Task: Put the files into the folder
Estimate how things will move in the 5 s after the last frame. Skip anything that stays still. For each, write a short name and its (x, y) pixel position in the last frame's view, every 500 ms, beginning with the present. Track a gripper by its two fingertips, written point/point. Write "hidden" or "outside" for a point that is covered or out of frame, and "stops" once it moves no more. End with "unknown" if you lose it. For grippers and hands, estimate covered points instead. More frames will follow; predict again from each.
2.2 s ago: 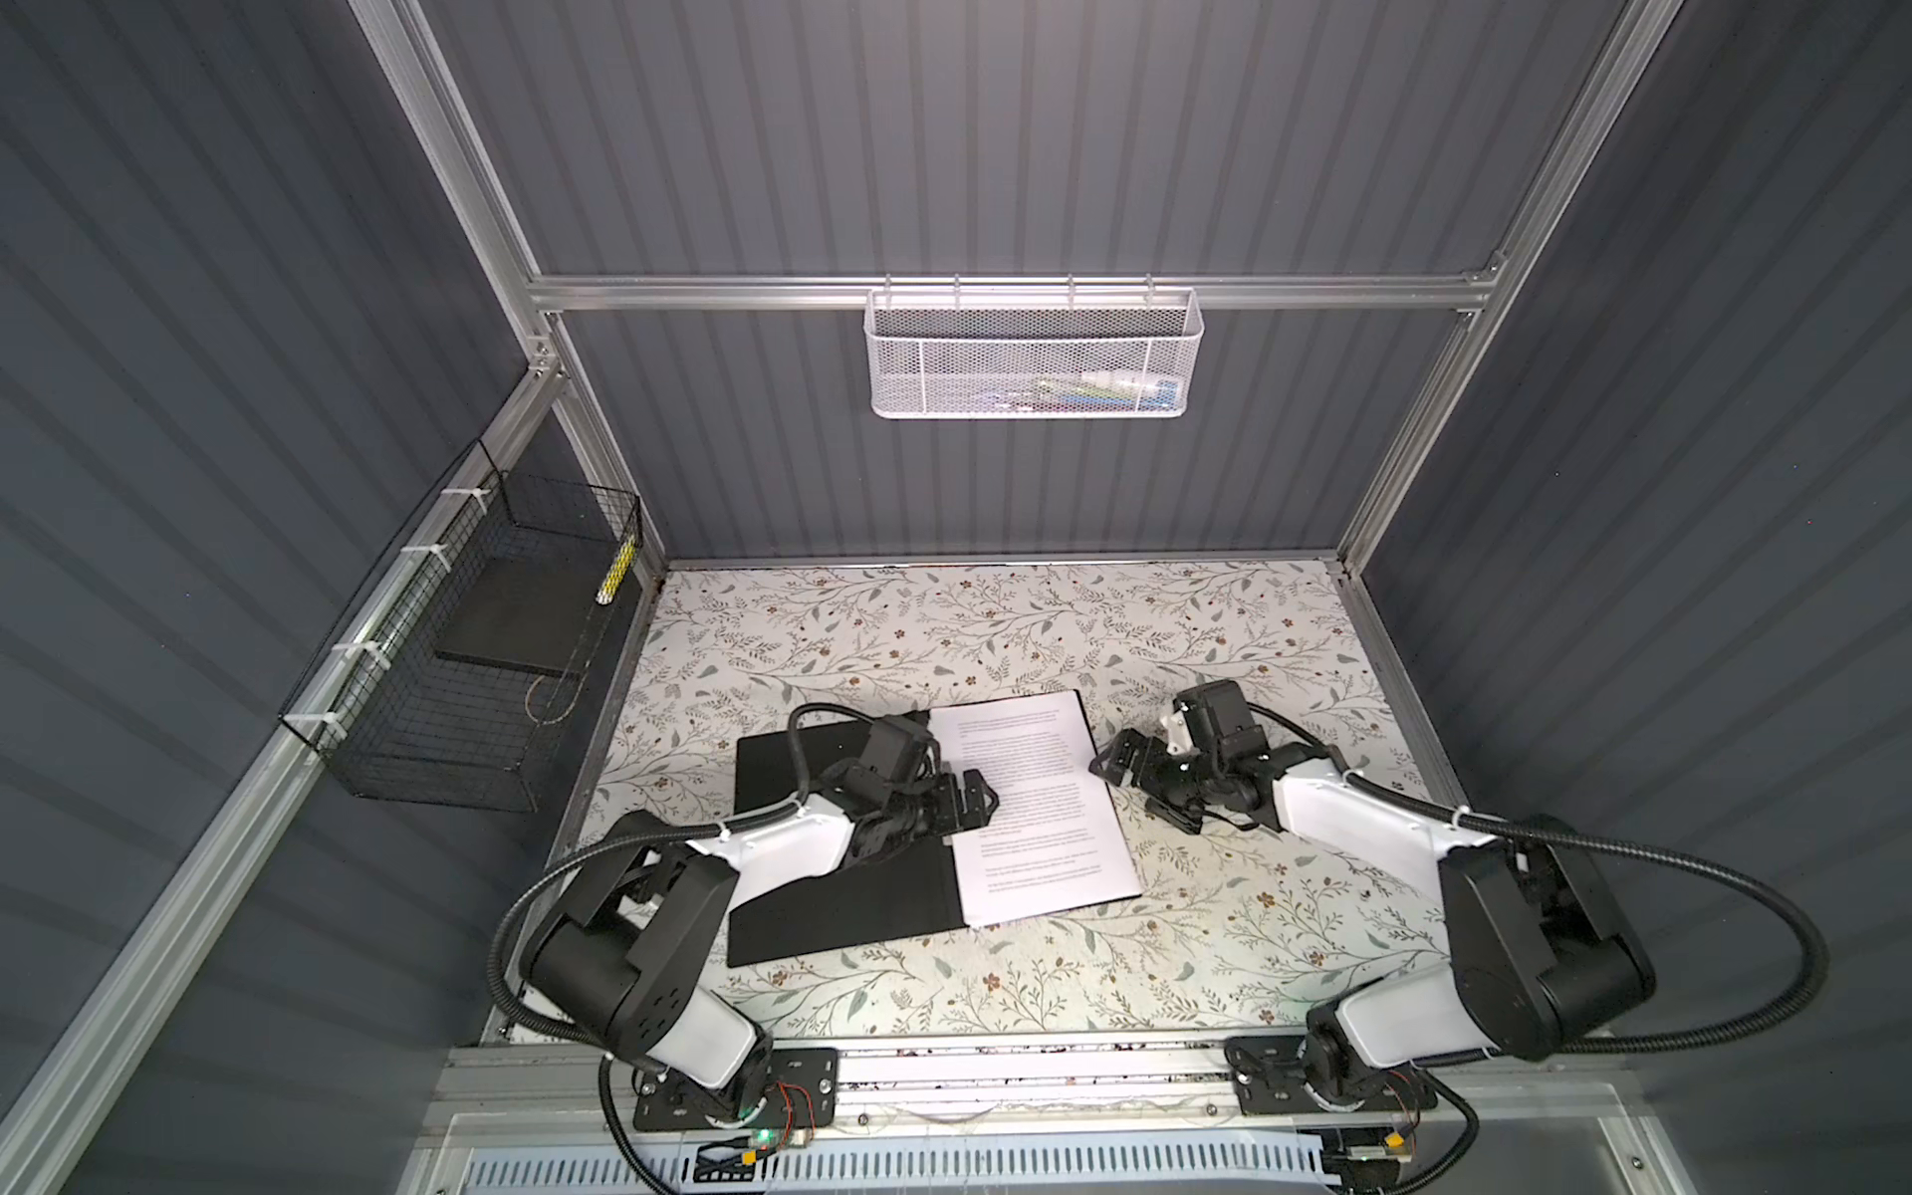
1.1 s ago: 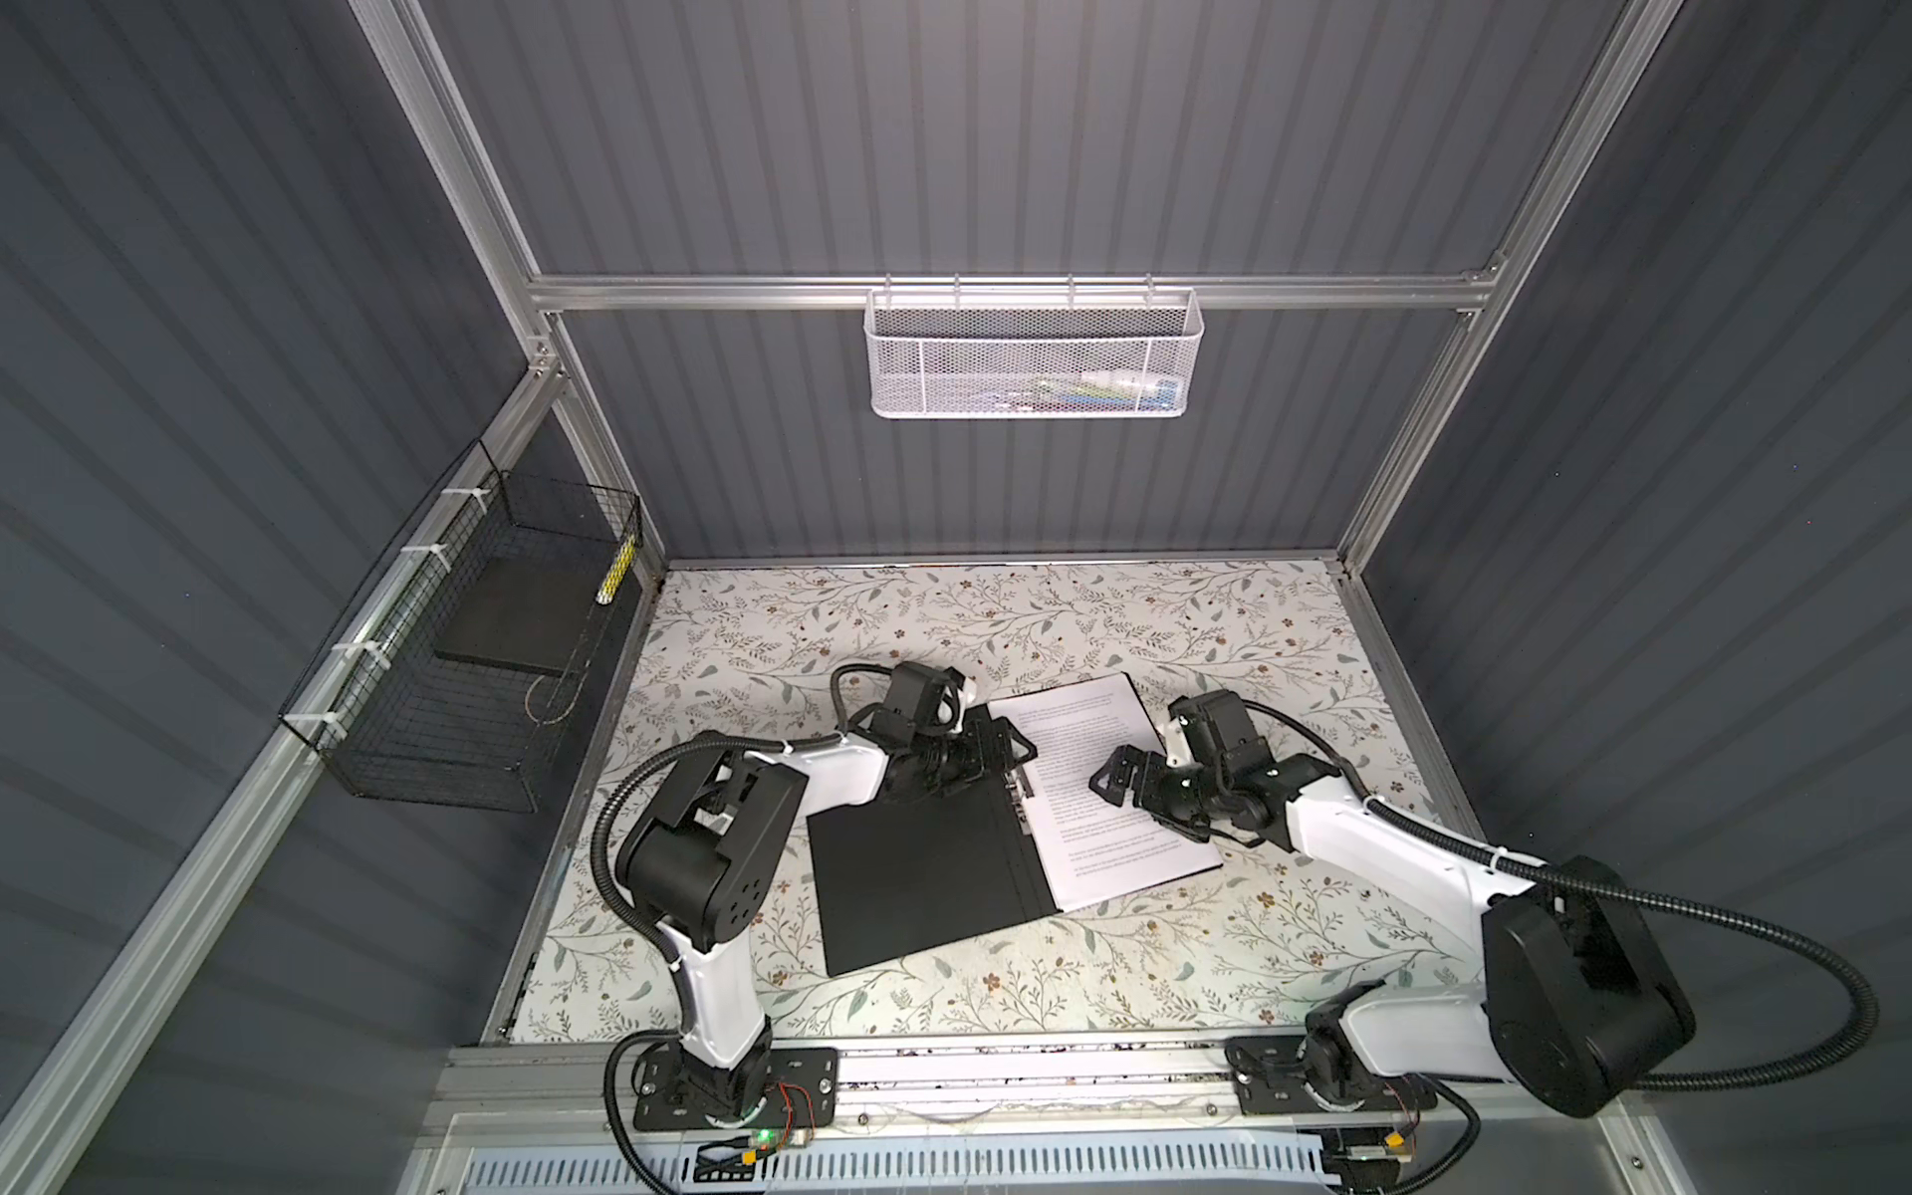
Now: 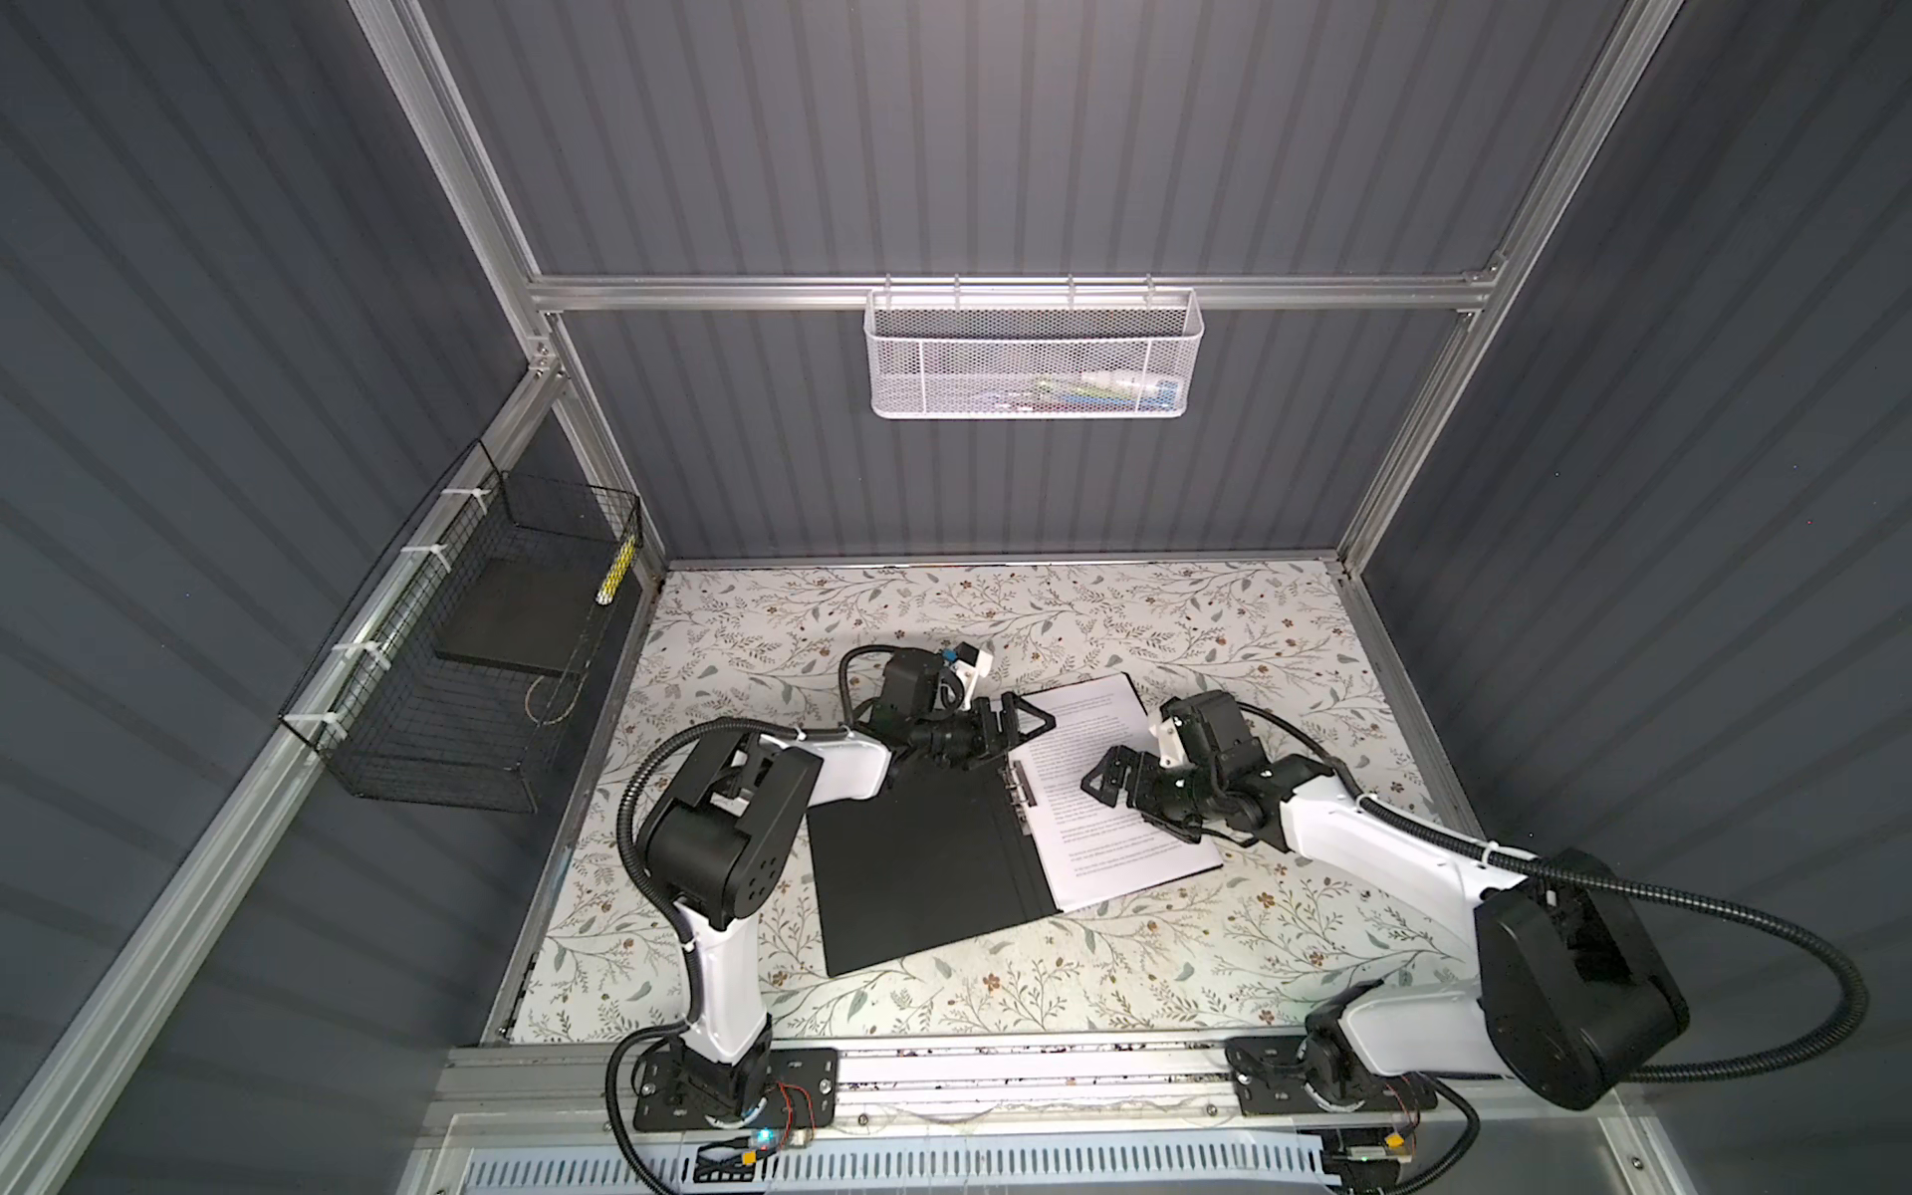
robot's left gripper: (1019, 742)/(1056, 723) (1046, 769)/(1083, 753) (1042, 740)/(1082, 731) (948, 762)/(1001, 755) (913, 863)/(969, 853) (913, 868)/(967, 858) (914, 866)/(969, 857) (914, 865)/(969, 857) (914, 865)/(969, 857) (915, 864)/(970, 856) (914, 847)/(970, 831)
robot's right gripper: (1083, 785)/(1140, 811) (1089, 775)/(1146, 806) (1091, 753)/(1137, 794) (1030, 785)/(1055, 812) (1010, 777)/(1021, 792) (1011, 786)/(1016, 792) (1009, 776)/(1019, 791) (1013, 777)/(1018, 785) (1014, 781)/(1017, 786) stops

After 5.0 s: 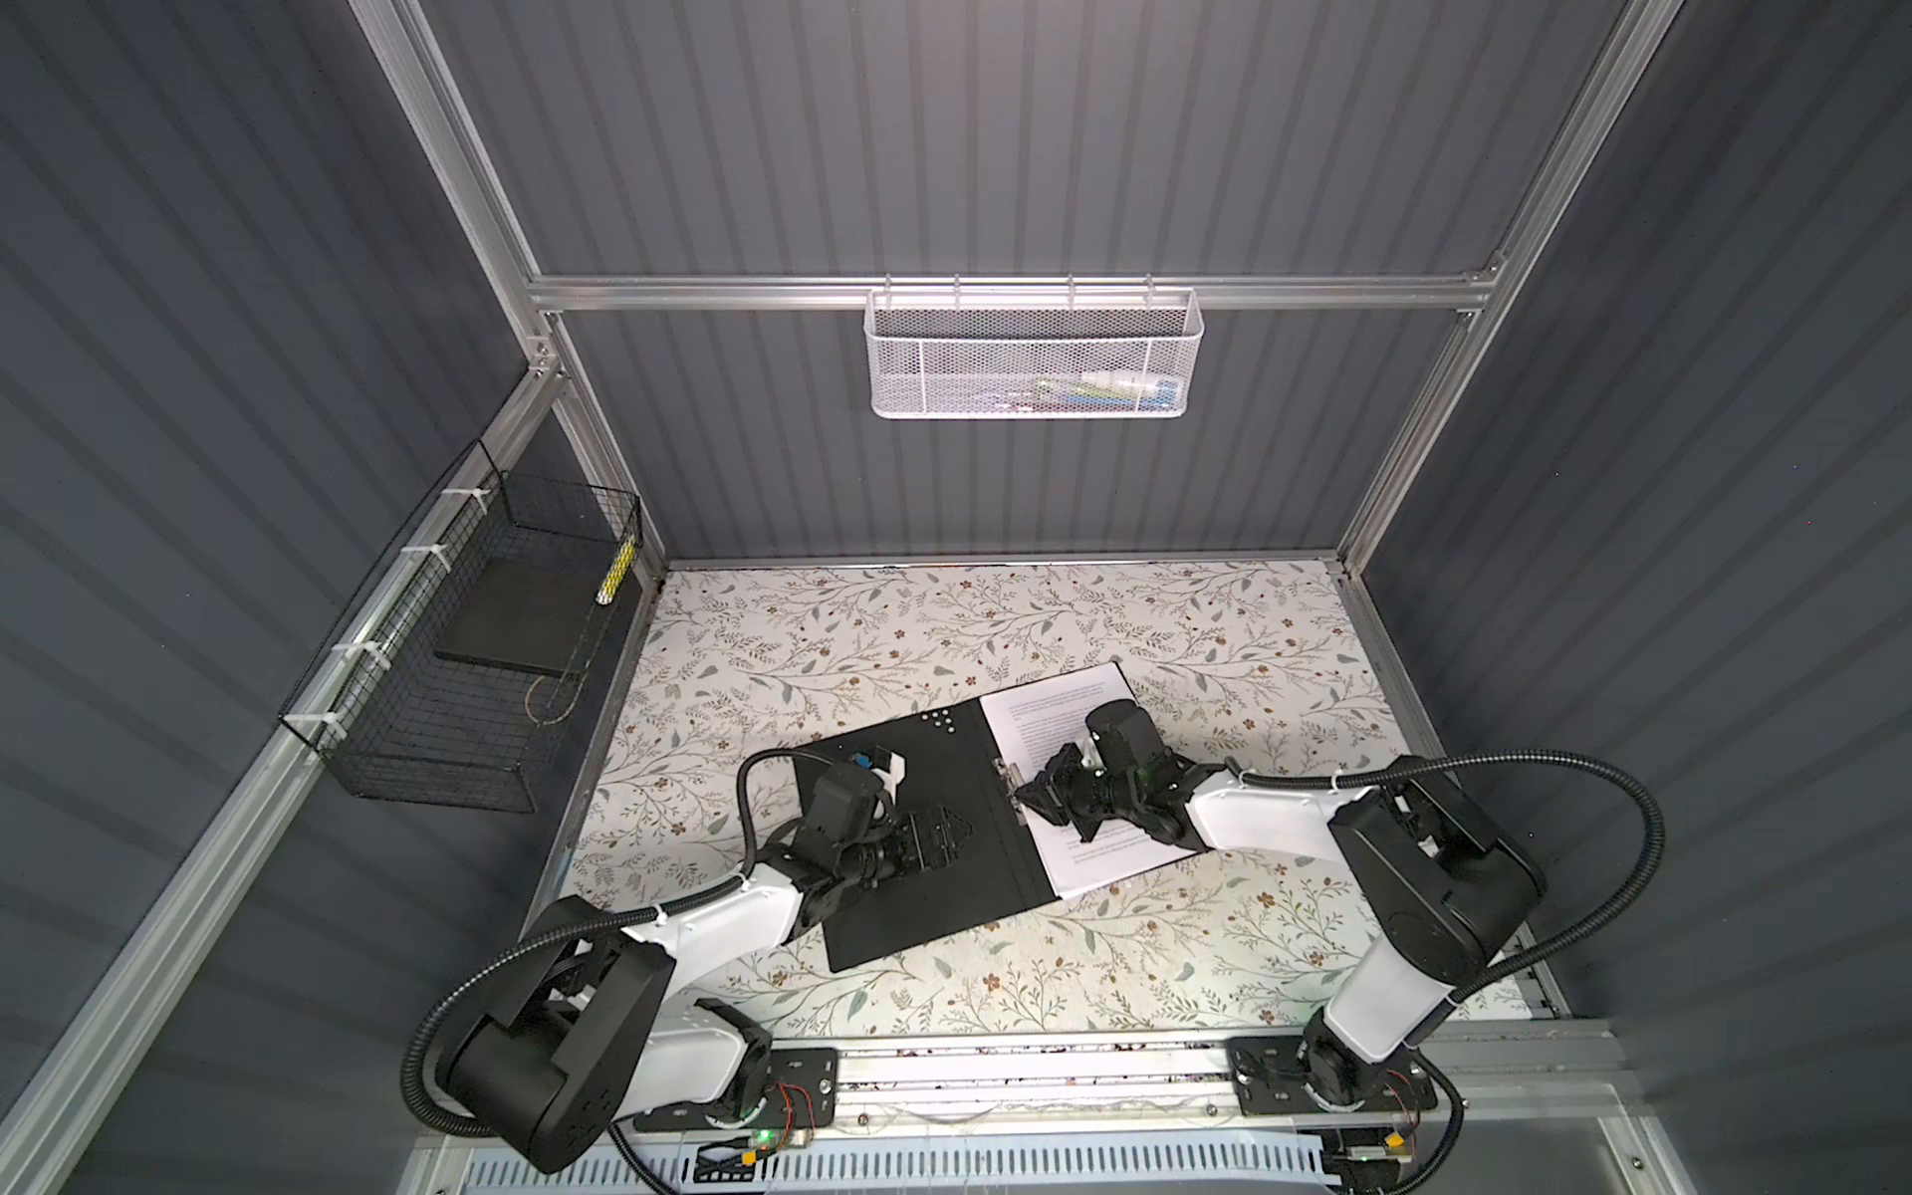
black folder: (986, 810) (986, 807) (986, 807) (986, 804) (986, 804) (986, 804) (986, 804) (987, 801) (989, 796) (991, 789) (1004, 750)
robot's left gripper: (914, 846)/(969, 829) (905, 843)/(960, 821) (902, 841)/(959, 818) (900, 840)/(957, 817) (901, 838)/(958, 816) (908, 844)/(965, 827) (841, 837)/(907, 815) (808, 893)/(877, 862) (822, 882)/(889, 851) (833, 873)/(897, 843) (900, 776)/(953, 754)
robot's right gripper: (1016, 795)/(1017, 797) (1027, 809)/(1029, 810) (1029, 813)/(1030, 814) (1028, 813)/(1030, 814) (1024, 807)/(1025, 808) (1013, 812)/(1029, 822) (1078, 740)/(1137, 759) (1145, 749)/(1200, 781) (1130, 739)/(1181, 772) (1127, 729)/(1179, 758) (1112, 732)/(1167, 759)

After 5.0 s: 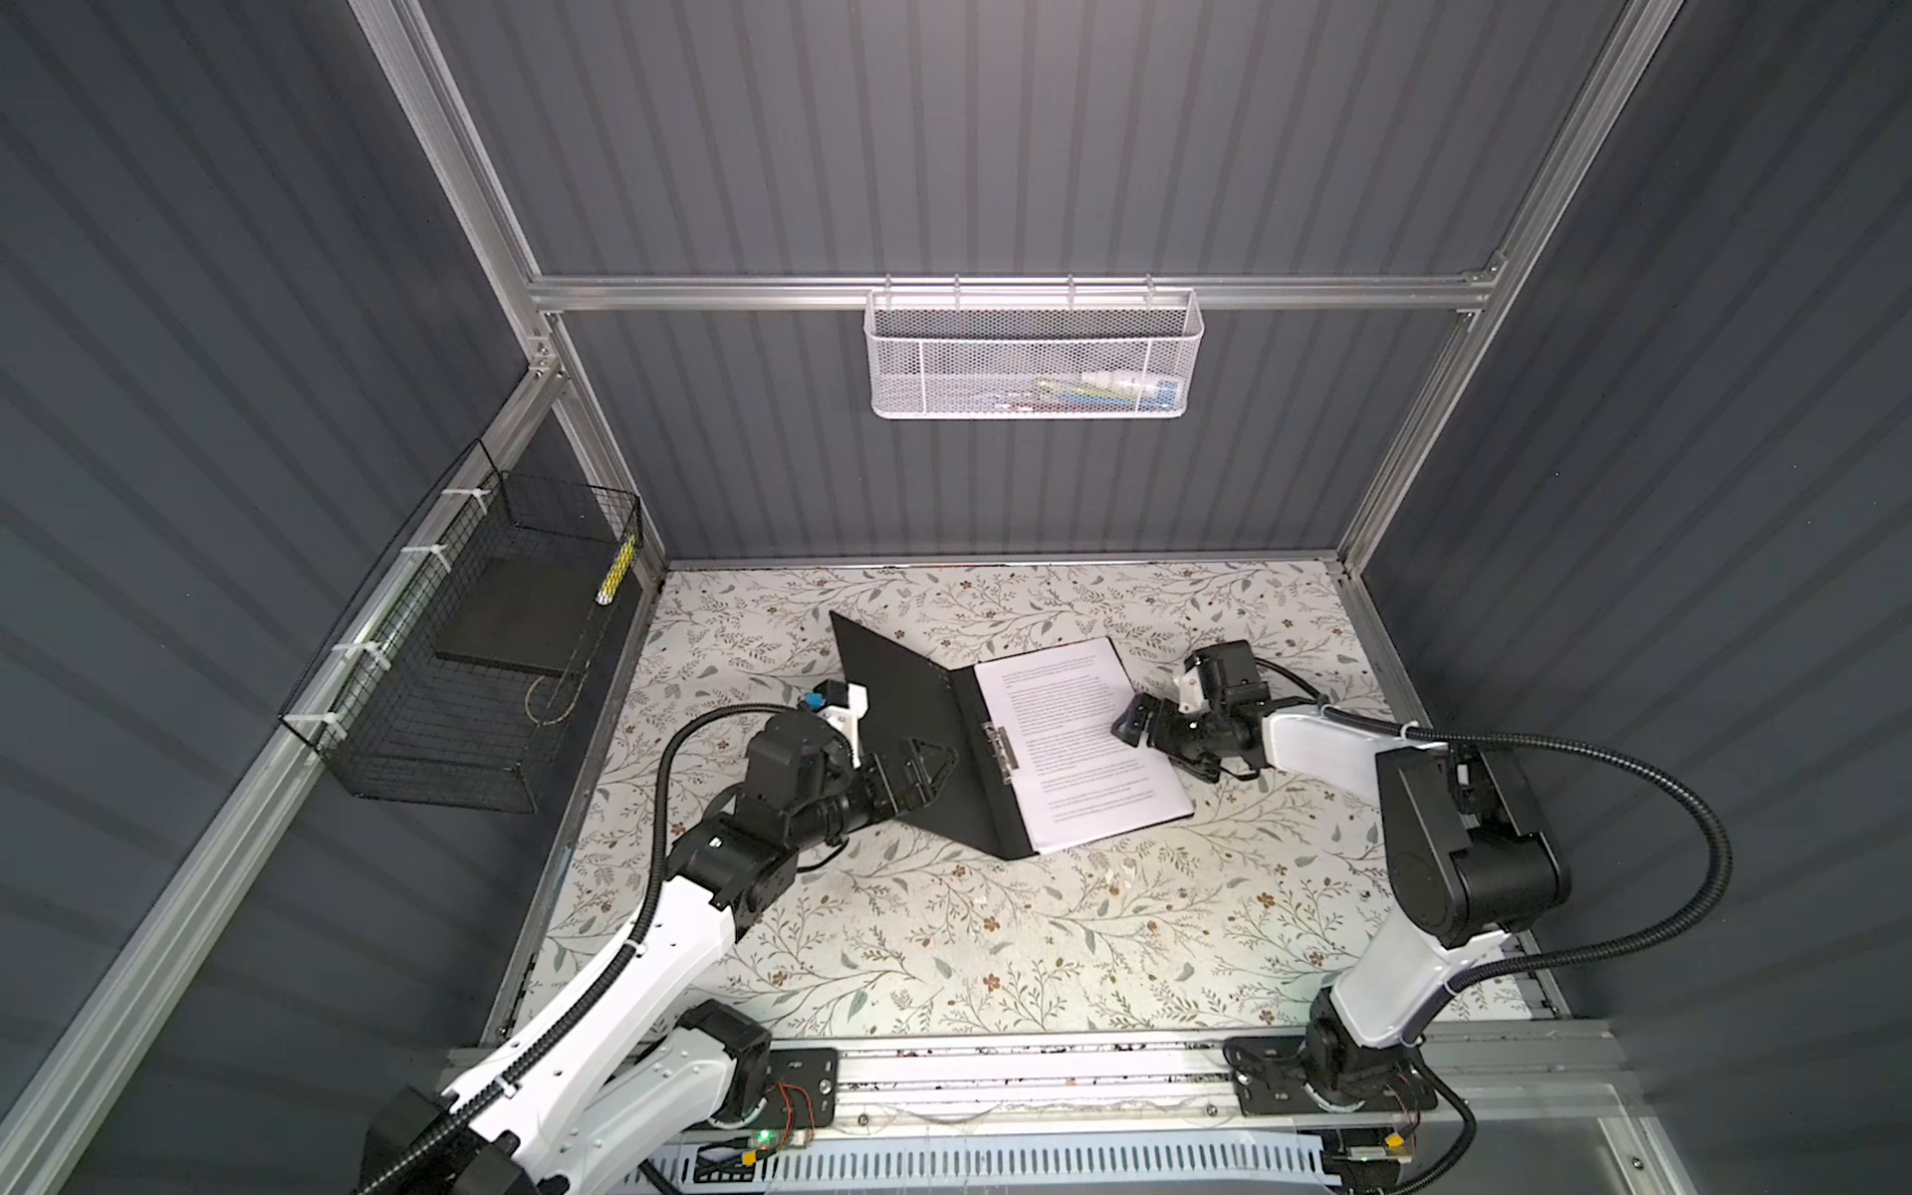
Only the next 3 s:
black folder: (1004, 750) (1043, 735) stops
robot's left gripper: (900, 776)/(953, 754) (1027, 757)/(1080, 750) (1104, 797)/(1159, 792) (899, 691)/(970, 684) (730, 740)/(801, 715) (717, 752)/(787, 736) (718, 737)/(789, 722)
robot's right gripper: (1112, 732)/(1167, 759) (1106, 739)/(1154, 779) (1219, 703)/(1266, 755) (1265, 704)/(1329, 747) (1272, 728)/(1343, 755) (1257, 709)/(1327, 724) (1251, 708)/(1322, 720)

